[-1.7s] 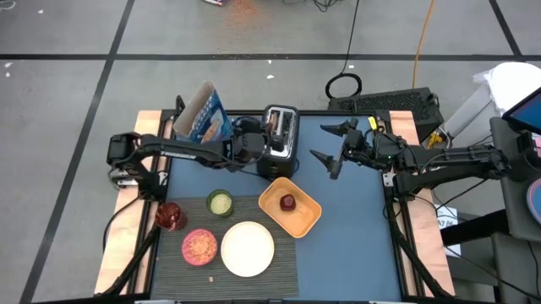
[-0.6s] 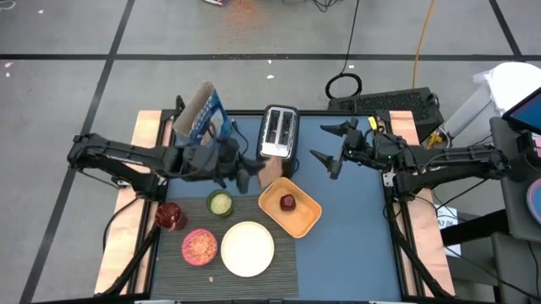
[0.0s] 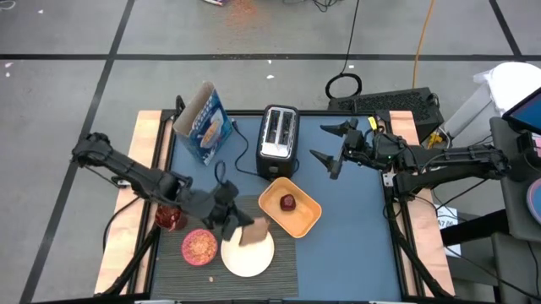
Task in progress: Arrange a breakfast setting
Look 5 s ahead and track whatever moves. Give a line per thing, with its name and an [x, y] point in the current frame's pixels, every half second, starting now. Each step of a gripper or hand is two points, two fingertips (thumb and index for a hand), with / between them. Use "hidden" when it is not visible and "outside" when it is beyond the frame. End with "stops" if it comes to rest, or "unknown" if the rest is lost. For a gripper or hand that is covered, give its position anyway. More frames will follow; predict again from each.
slice of toast: [254, 231] [252, 252] [251, 264] [248, 260] [245, 257] [247, 254] stops
robot's left gripper: [252, 222]/[253, 223] [253, 250]/[253, 251] [254, 257]/[254, 259] [251, 253]/[252, 254] [252, 246]/[253, 247] [252, 240]/[253, 242] [252, 239]/[254, 243] [250, 236]/[256, 245] [250, 237]/[256, 245] [245, 230]/[251, 239] [242, 214]/[246, 224]

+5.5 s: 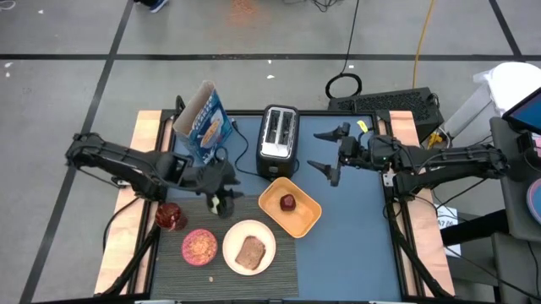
dark red fruit: [287, 203] [287, 203] [287, 203] [287, 203] [287, 203] [287, 203] [287, 203] [287, 203] [288, 202] [297, 203] [299, 203]
robot's right gripper: [307, 160]/[314, 136] [295, 182]/[297, 157] [288, 206]/[287, 181] [282, 210]/[282, 184] [281, 209]/[282, 186] [285, 210]/[286, 187] [287, 211]/[289, 189] stops

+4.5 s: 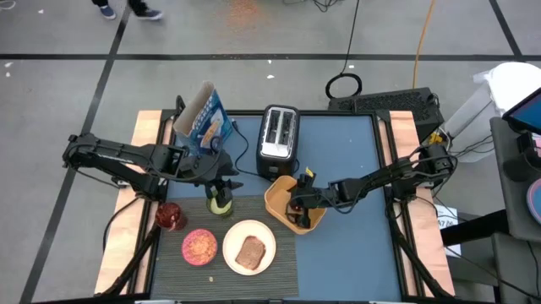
dark red fruit: [297, 203] [299, 203] [300, 203] [300, 203] [298, 201] [296, 189] [292, 169] [292, 159] [292, 156] [292, 152] [292, 151]
green and white hand brush: hidden hidden [228, 11] [260, 15] [268, 15] [255, 13] hidden [248, 9] [254, 9] hidden hidden
human hand: outside outside outside [274, 10]/[270, 13] [263, 9]/[260, 11] [252, 8]/[249, 9] outside [246, 8]/[243, 10] [253, 6]/[249, 8] outside outside
robot's left gripper: [238, 174]/[242, 185] [238, 174]/[242, 185] [238, 174]/[242, 185] [238, 174]/[242, 185] [238, 174]/[242, 185] [239, 174]/[242, 185] [253, 171]/[255, 184] [265, 164]/[265, 179] [266, 153]/[267, 179] [281, 145]/[285, 173] [289, 138]/[294, 165]
robot's right gripper: [284, 213]/[286, 192] [287, 213]/[289, 192] [287, 209]/[288, 196] [287, 208]/[288, 197] [284, 206]/[285, 194] [284, 194]/[285, 181] [284, 165]/[285, 153] [286, 149]/[286, 141] [287, 146]/[287, 140] [290, 138]/[288, 136] [290, 138]/[288, 136]

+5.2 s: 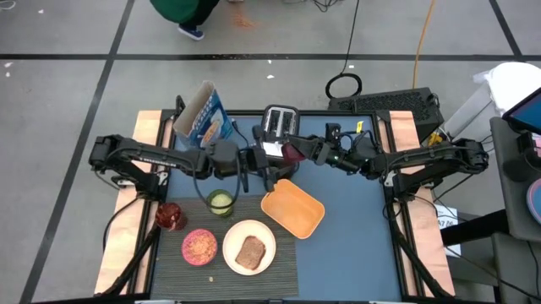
dark red fruit: [292, 151] [292, 150] [292, 150] [286, 152] [278, 154] [270, 156] [256, 179] [249, 195] [249, 202] stops
green and white hand brush: hidden hidden [230, 9] [209, 9] [184, 9] [158, 8] [190, 10] [188, 17] [176, 26] [150, 19] [216, 14]
human hand: outside outside outside outside outside outside outside [180, 21]/[177, 23] [194, 20]/[190, 21] outside [218, 4]/[215, 5]
robot's left gripper: [290, 139]/[295, 166] [290, 140]/[295, 163] [291, 143]/[294, 160] [290, 142]/[294, 160] [282, 144]/[287, 161] [265, 146]/[270, 162] [255, 174]/[258, 188] [248, 188]/[250, 202] [245, 194]/[247, 207] stops
robot's right gripper: [290, 138]/[288, 136] [289, 138]/[288, 136] [290, 138]/[288, 136] [289, 139]/[288, 135] [299, 149]/[295, 133] [309, 154]/[311, 132] [309, 158]/[312, 137] stops

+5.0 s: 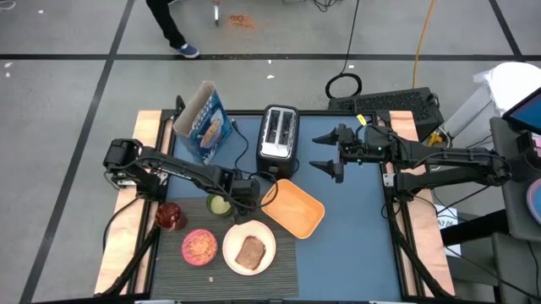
green and white hand brush: [216, 14] [178, 25] [194, 68] [218, 38] [249, 22] [230, 12] [236, 28] [236, 9] [233, 8] [231, 8] [228, 7]
white dustpan: hidden hidden hidden [209, 5] [217, 12] [225, 12] [223, 13] [221, 11] stops
human hand: [218, 4]/[215, 5] [178, 19]/[175, 20] [195, 55]/[191, 57] [217, 25]/[213, 26] [243, 12]/[238, 13] [227, 3]/[222, 5] [231, 17]/[227, 19] [232, 2]/[229, 3] outside outside outside
robot's left gripper: [246, 197]/[248, 209] [247, 197]/[250, 210] [247, 195]/[250, 211] [246, 194]/[250, 213] [246, 194]/[251, 213] [245, 191]/[250, 210] [229, 189]/[234, 207] [182, 211]/[193, 222] [161, 224]/[177, 234] [164, 230]/[180, 244] [164, 227]/[178, 239]

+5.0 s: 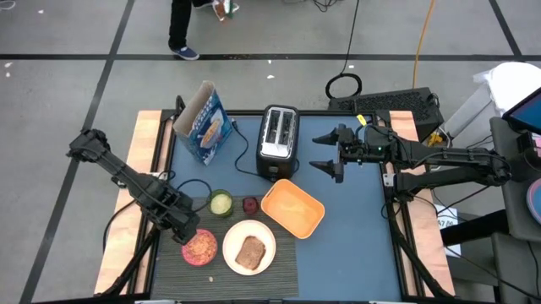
red-handled spoon: hidden hidden hidden hidden hidden hidden hidden [172, 214] [189, 189] [211, 157] [237, 145]
green and white hand brush: [228, 7] [273, 45] [254, 33] [230, 8] [242, 41] [227, 5] [208, 31] [224, 6] [227, 6] [221, 6] hidden
human hand: outside [265, 35]/[260, 36] [246, 24]/[243, 25] outside [235, 27]/[231, 28] outside [209, 16]/[205, 17] outside outside outside outside
robot's left gripper: [164, 227]/[178, 239] [164, 228]/[174, 236] [166, 229]/[172, 234] [167, 230]/[171, 233] [166, 231]/[168, 234] [160, 230]/[161, 230] [155, 226]/[155, 226] [149, 222]/[150, 223] [173, 198]/[173, 199] [197, 167]/[197, 168] [225, 157]/[226, 158]
robot's right gripper: [309, 161]/[312, 141] [309, 161]/[312, 141] [309, 161]/[312, 141] [309, 161]/[312, 141] [309, 161]/[312, 141] [309, 161]/[312, 141] [309, 161]/[312, 140] [309, 161]/[312, 140] [304, 161]/[308, 144] [281, 152]/[282, 142] [271, 149]/[270, 142]

